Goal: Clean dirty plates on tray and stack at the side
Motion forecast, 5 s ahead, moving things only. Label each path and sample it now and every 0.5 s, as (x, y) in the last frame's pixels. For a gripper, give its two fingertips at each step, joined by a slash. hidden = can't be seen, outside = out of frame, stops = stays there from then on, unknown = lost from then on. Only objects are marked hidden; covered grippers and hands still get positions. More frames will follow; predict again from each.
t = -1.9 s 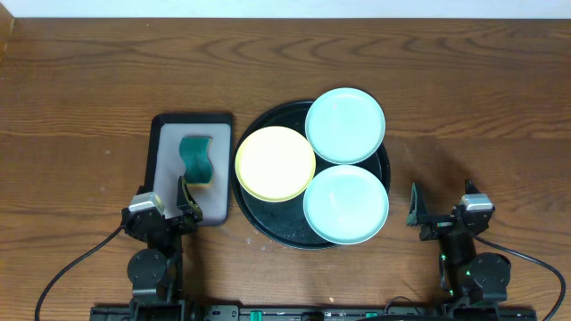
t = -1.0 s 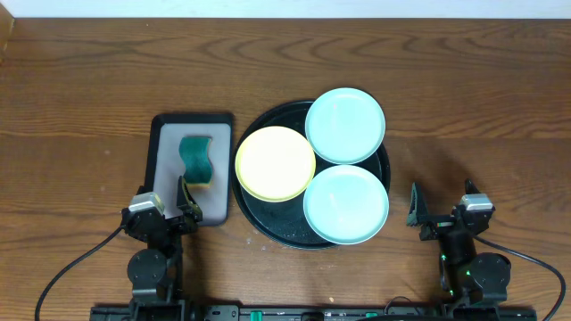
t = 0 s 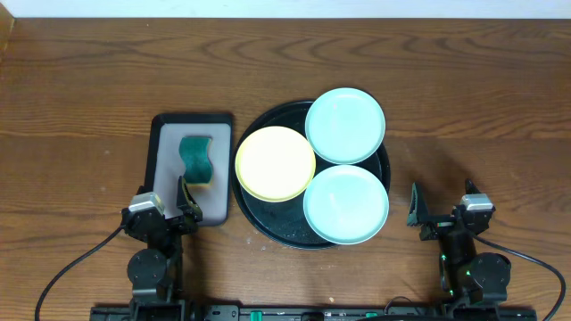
robot's left gripper: (145, 188)/(182, 180) (145, 188)/(182, 180) (153, 191)/(189, 184) (143, 167)/(182, 158) (145, 148)/(184, 137) (137, 150)/(175, 137) (118, 155)/(156, 139) (119, 156)/(156, 139) (119, 154)/(157, 139) (140, 158)/(169, 147) (162, 157)/(187, 150)
robot's right gripper: (416, 183)/(465, 181) (416, 183)/(465, 181) (414, 182)/(463, 178) (415, 146)/(467, 137) (393, 128)/(435, 128) (357, 124)/(381, 127) (306, 152)/(324, 153) (308, 155)/(319, 155) (312, 162)/(312, 162) stops

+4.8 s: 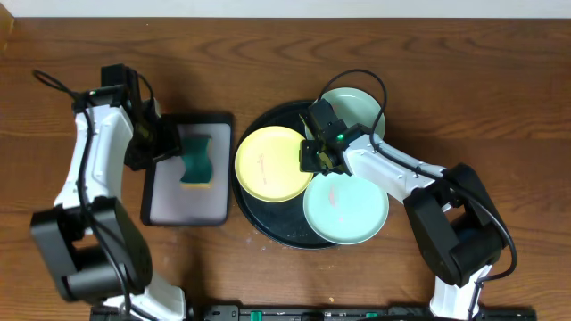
green and yellow sponge: (196, 161) (196, 161) (196, 161) (197, 162) (196, 159) (187, 142) (191, 147) (205, 148) (243, 158) (265, 164) (275, 163)
robot's left gripper: (157, 160)/(182, 151) (177, 148)/(201, 144) (178, 158)/(199, 153) (189, 161)/(201, 158) (194, 159)/(196, 158) (183, 137)/(186, 136) (184, 140)/(187, 139) (188, 140)/(190, 140) (249, 151)/(251, 151) (262, 164)/(264, 163) (276, 161)/(278, 160)

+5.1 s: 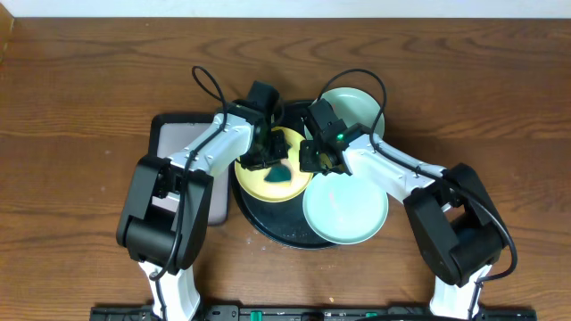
green and yellow sponge: (277, 162) (264, 163) (261, 163) (262, 163) (209, 147) (149, 134) (124, 143) (110, 148) (102, 150) (106, 149) (125, 143)
yellow plate: (275, 164) (274, 164) (273, 164) (273, 164) (270, 162) (264, 158) (241, 149) (190, 131) (171, 110) (174, 91) (212, 112)
robot's left gripper: (274, 161)/(276, 160) (252, 161)/(255, 160) (271, 164)/(274, 164) (257, 160)/(259, 160) (235, 124)/(238, 123) (135, 129)/(138, 128) (119, 136)/(121, 135) (99, 144)/(101, 142) (93, 146)/(95, 143) (93, 146)/(95, 143) (100, 143)/(102, 141)
robot's right gripper: (312, 161)/(312, 161) (311, 161)/(311, 161) (311, 161)/(311, 161) (311, 161)/(311, 161) (309, 161)/(309, 161) (301, 144)/(301, 144) (277, 130)/(277, 130) (228, 110)/(228, 110) (202, 85)/(202, 85) (207, 85)/(207, 85) (217, 122)/(217, 122)

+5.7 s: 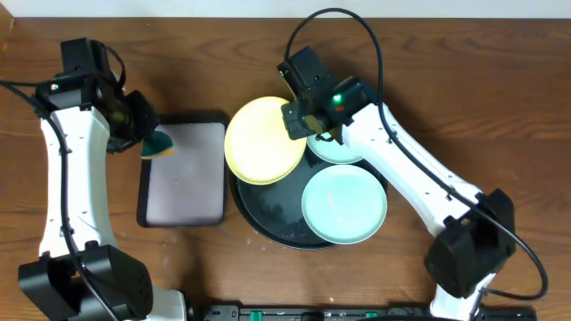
green and yellow sponge: (152, 136) (165, 133) (178, 131) (187, 129) (189, 128) stops
yellow plate: (266, 141) (268, 153) (271, 164) (272, 171) (272, 171) (272, 171) (272, 171) (272, 171) (274, 167) (280, 158) (291, 146)
robot's left gripper: (145, 129)/(148, 128) (150, 129)/(152, 127) (159, 127)/(161, 126) (186, 122)/(189, 121) stops
robot's right gripper: (302, 121)/(302, 121) (307, 151)/(307, 151) (297, 155)/(307, 152) (360, 115)/(373, 114) (372, 126)/(384, 125) (378, 122)/(378, 122) (372, 127)/(384, 127) (319, 139)/(333, 136) (306, 169)/(316, 168) (309, 170)/(309, 170) (332, 136)/(332, 136)

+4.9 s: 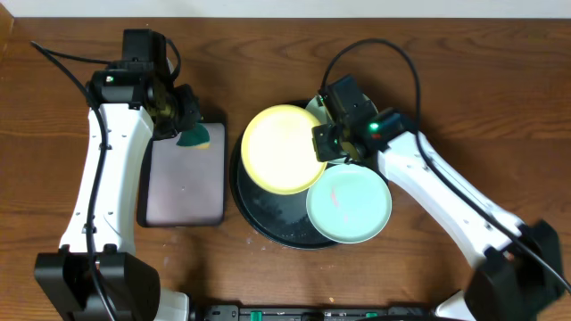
yellow plate: (285, 150) (295, 139) (300, 129) (363, 131) (440, 136) (441, 147) (434, 154) stops
mint green plate: (349, 203) (349, 203) (349, 203) (349, 203) (349, 203) (349, 203) (349, 203) (349, 203) (349, 203) (335, 200) (292, 189)
robot's right gripper: (327, 140)/(327, 140) (331, 136)/(331, 136) (338, 127)/(338, 127) (380, 119)/(380, 119) (497, 144)/(497, 144) (480, 161)/(480, 161) (462, 168)/(474, 175) (415, 155)/(433, 159) (379, 191)/(394, 189) (372, 194)/(372, 194) (323, 182)/(323, 182)

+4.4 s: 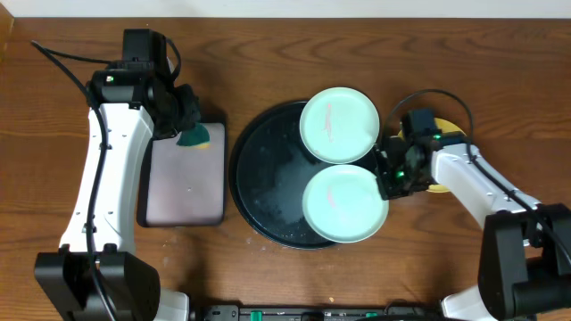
green and yellow sponge: (192, 127) (192, 127) (214, 147) (236, 167) (259, 187) (266, 180) (269, 178) (276, 180) (267, 187) (271, 185) (259, 179)
mint green plate: (345, 203) (293, 189) (288, 188) (283, 188) (277, 187) stops
robot's left gripper: (186, 118)/(189, 117) (186, 118)/(189, 117) (196, 132)/(198, 131) (255, 175)/(257, 174) (257, 182)/(260, 181) (277, 182)/(279, 182) (265, 172)/(267, 172) (273, 187)/(275, 186) (259, 179)/(261, 179) (275, 186)/(277, 185) (253, 173)/(255, 172)
robot's right gripper: (380, 191)/(380, 191) (330, 182)/(330, 182) (316, 188)/(316, 188) stops

